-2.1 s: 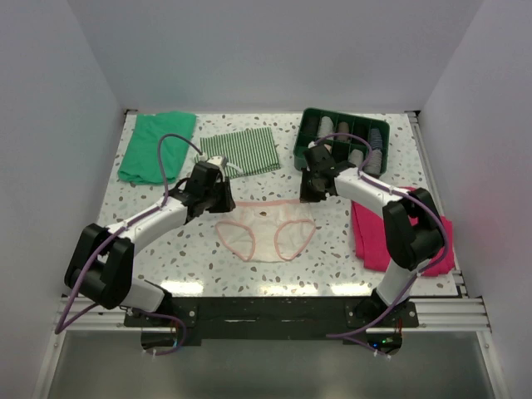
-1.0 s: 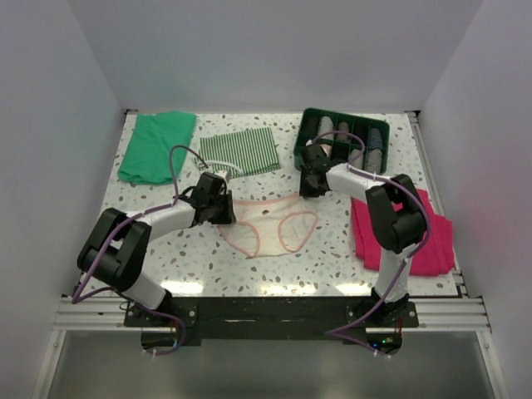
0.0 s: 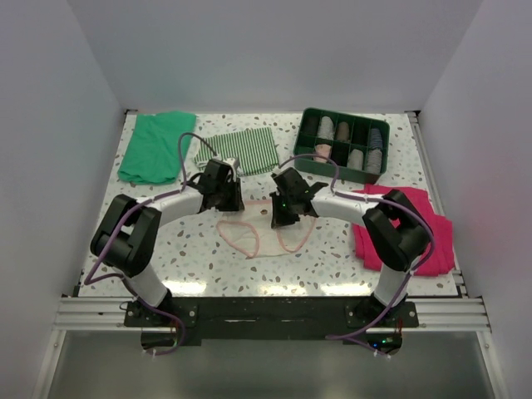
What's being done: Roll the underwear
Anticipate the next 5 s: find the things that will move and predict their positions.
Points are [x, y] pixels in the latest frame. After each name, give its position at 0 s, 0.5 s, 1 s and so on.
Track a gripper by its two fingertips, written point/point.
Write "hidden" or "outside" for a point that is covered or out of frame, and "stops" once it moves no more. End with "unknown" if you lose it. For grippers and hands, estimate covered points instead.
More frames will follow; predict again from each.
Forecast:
robot's left gripper: [237, 207]/[243, 207] [233, 207]/[239, 207] [230, 208]/[235, 208] [229, 207]/[236, 207] [239, 185]/[254, 186] [275, 181]/[290, 184] [288, 189]/[301, 192] [304, 200]/[317, 203] [308, 203]/[320, 207] [308, 204]/[318, 206] [308, 204]/[315, 205]
robot's right gripper: [273, 226]/[273, 226] [271, 237]/[271, 237] [273, 242]/[273, 242] [274, 243]/[276, 243] [290, 216]/[303, 218] [318, 229]/[325, 231] [315, 227]/[322, 229] [319, 230]/[326, 233] [318, 230]/[324, 233] [318, 230]/[324, 233] [312, 228]/[317, 230]

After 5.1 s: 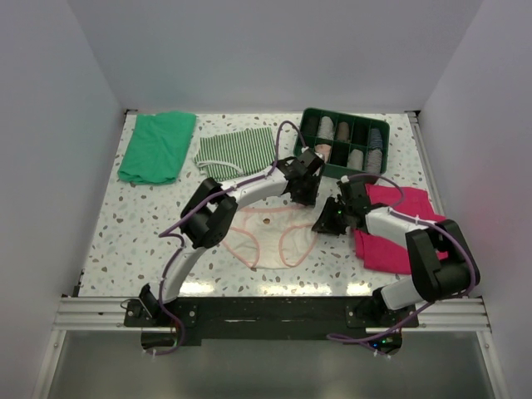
white underwear with pink trim: [269, 235] [270, 235] [271, 235] [277, 230] [271, 231] [263, 231] [260, 229] [257, 226] [251, 224] stops
robot's left gripper: [308, 204]/[315, 205] [311, 205]/[311, 205] [312, 203]/[312, 203] [315, 196]/[315, 196] [300, 189]/[300, 189] [270, 187]/[270, 187] [253, 188]/[253, 188] [246, 187]/[246, 187] [237, 185]/[237, 185] [235, 188]/[235, 188] [244, 185]/[244, 185]
robot's right gripper: [312, 229]/[316, 230] [315, 231]/[315, 231] [318, 229]/[318, 229] [312, 234]/[312, 234] [296, 227]/[296, 227] [267, 224]/[267, 224] [247, 225]/[247, 225] [238, 224]/[238, 224] [230, 222]/[230, 222] [231, 220]/[231, 220] [260, 216]/[260, 216]

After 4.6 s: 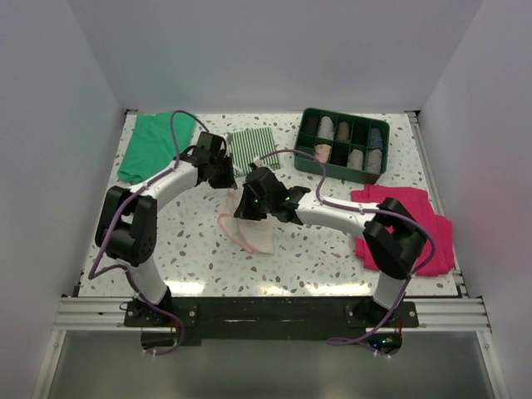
white underwear with pink trim: [249, 223] [253, 224] [262, 224] [273, 224] [280, 224] [277, 224] [273, 224] [271, 223] [267, 223] [262, 222] [254, 222]
robot's left gripper: [236, 186]/[236, 186] [252, 187]/[252, 187] [281, 188]/[281, 188] [301, 180]/[301, 180] [279, 174]/[279, 174] [262, 183]/[262, 183] [253, 185]/[253, 185] [242, 193]/[242, 193] [240, 188]/[240, 188] [234, 189]/[234, 189] [227, 187]/[227, 187]
robot's right gripper: [236, 215]/[236, 215] [267, 217]/[267, 217] [311, 218]/[311, 218] [316, 220]/[317, 220] [283, 211]/[283, 211] [263, 218]/[263, 218] [253, 220]/[253, 220] [248, 225]/[248, 225] [244, 225]/[244, 225] [235, 224]/[235, 224] [234, 220]/[234, 220]

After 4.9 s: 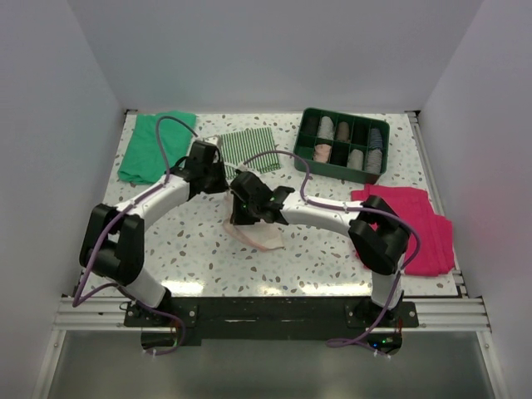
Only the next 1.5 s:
robot's right gripper: [232, 221]/[232, 221] [227, 206]/[227, 206] [224, 224]/[224, 224] [215, 224]/[219, 224]

